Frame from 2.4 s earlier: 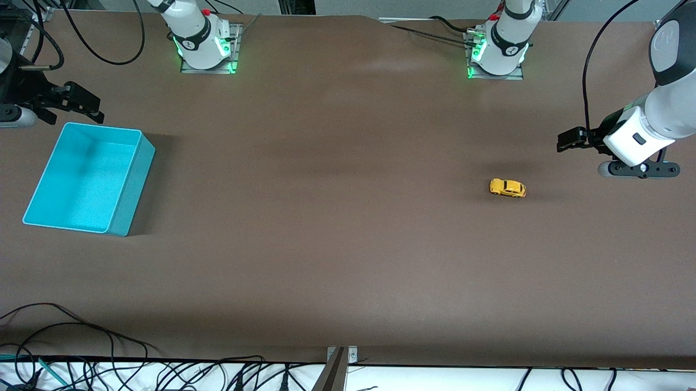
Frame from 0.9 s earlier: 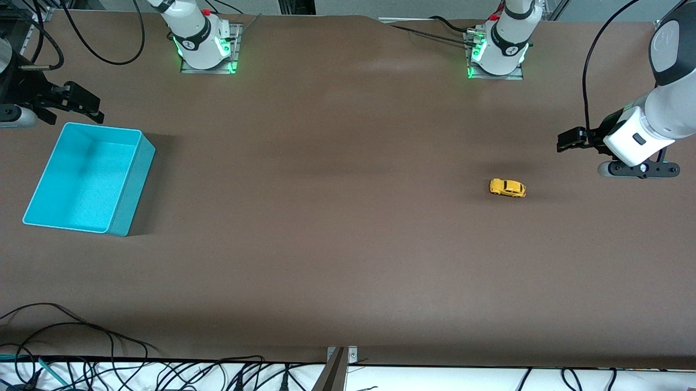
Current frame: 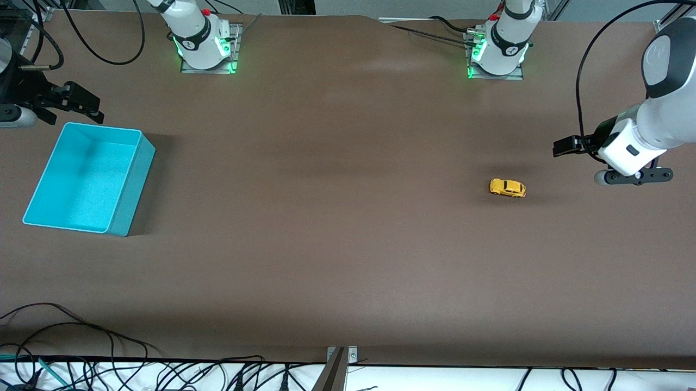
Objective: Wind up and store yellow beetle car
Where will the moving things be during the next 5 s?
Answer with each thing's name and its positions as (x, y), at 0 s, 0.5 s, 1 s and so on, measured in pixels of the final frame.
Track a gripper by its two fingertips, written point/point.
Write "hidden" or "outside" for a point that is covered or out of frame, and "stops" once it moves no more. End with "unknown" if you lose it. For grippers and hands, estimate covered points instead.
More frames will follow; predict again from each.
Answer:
yellow beetle toy car: (508, 188) (508, 188) (508, 188) (508, 188) (508, 188) (508, 188) (508, 187) (501, 187) (486, 190) (477, 193) (507, 196)
robot's left gripper: (556, 152)/(592, 150) (549, 175)/(577, 157) (534, 193)/(546, 166) (519, 201)/(525, 174) (507, 200)/(512, 174) (507, 198)/(511, 173) (505, 193)/(509, 175) (502, 193)/(504, 181) (474, 195)/(474, 183) (474, 197)/(474, 185) (508, 201)/(508, 189)

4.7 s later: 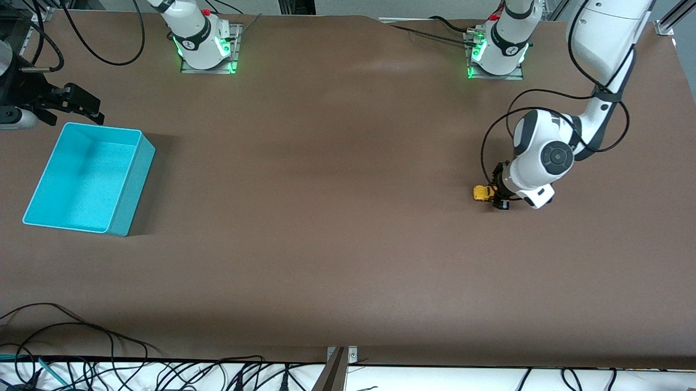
yellow beetle toy car: (492, 194) (520, 198) (535, 199) (500, 195) (465, 192) (364, 185) (252, 178) (173, 173) stops
robot's left gripper: (490, 199)/(490, 187) (520, 202)/(520, 190) (535, 203)/(535, 191) (535, 206)/(535, 190) (536, 215)/(535, 189) (529, 221)/(532, 193) (543, 227)/(555, 199) (544, 222)/(566, 201) (549, 207)/(580, 193) (552, 198)/(586, 189) (552, 193)/(588, 188)
robot's right gripper: (58, 123)/(101, 122) (58, 123)/(101, 122) (58, 123)/(101, 122) (58, 123)/(101, 122) (58, 123)/(101, 122) (58, 123)/(101, 122) (58, 123)/(100, 122) (58, 123)/(100, 122) (57, 126)/(99, 125) (60, 127)/(101, 126) (74, 128)/(114, 122)

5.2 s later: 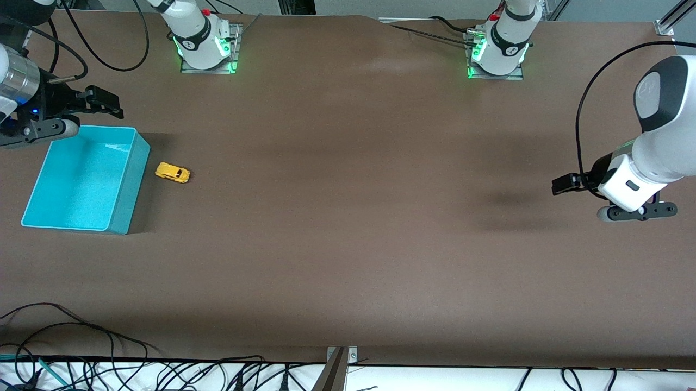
robot's left gripper: (555, 190)/(591, 187) (577, 172)/(614, 169) stops
robot's right gripper: (81, 124)/(120, 116) (103, 137)/(140, 126) (152, 151)/(180, 131) (168, 157)/(186, 130) (158, 171)/(168, 143) (156, 176)/(164, 149) (158, 182)/(166, 156) (160, 186)/(168, 160) (164, 187)/(171, 163) (168, 182)/(171, 170) (167, 184)/(170, 172)

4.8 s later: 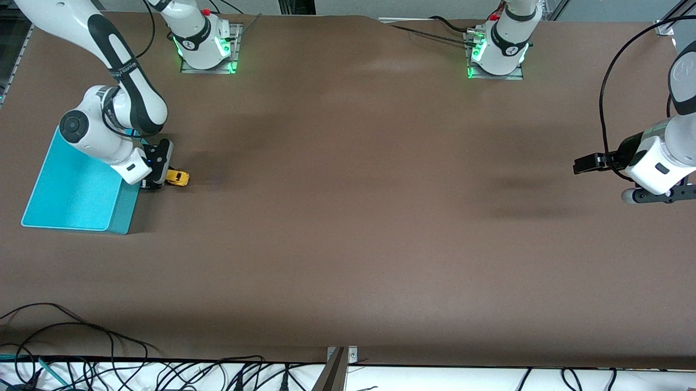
yellow beetle toy car: (172, 177) (167, 172) (150, 156) (112, 142) (83, 141) (88, 146) (94, 148) stops
robot's right gripper: (167, 183)/(170, 171) (163, 179)/(166, 166) (151, 166)/(151, 152) (111, 153)/(108, 139) (78, 148)/(74, 136) (87, 155)/(83, 143) (93, 155)/(89, 144) (91, 161)/(84, 137) (84, 160)/(80, 134) (91, 162)/(98, 133) (105, 159)/(128, 133)

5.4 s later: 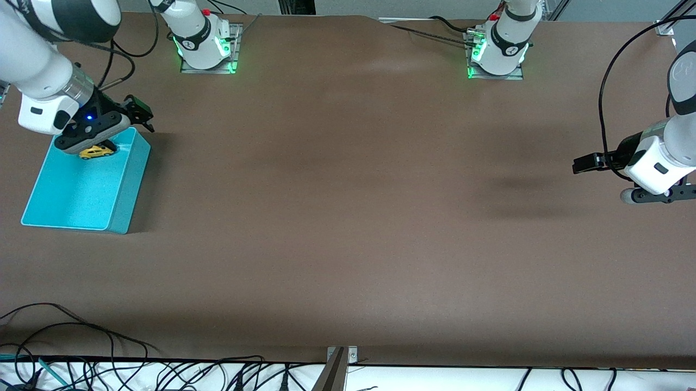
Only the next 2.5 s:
robot's right gripper: (116, 148)/(150, 131) (94, 147)/(136, 134) (119, 145)/(161, 135) (105, 146)/(149, 136) (88, 148)/(132, 141) (69, 147)/(113, 144)

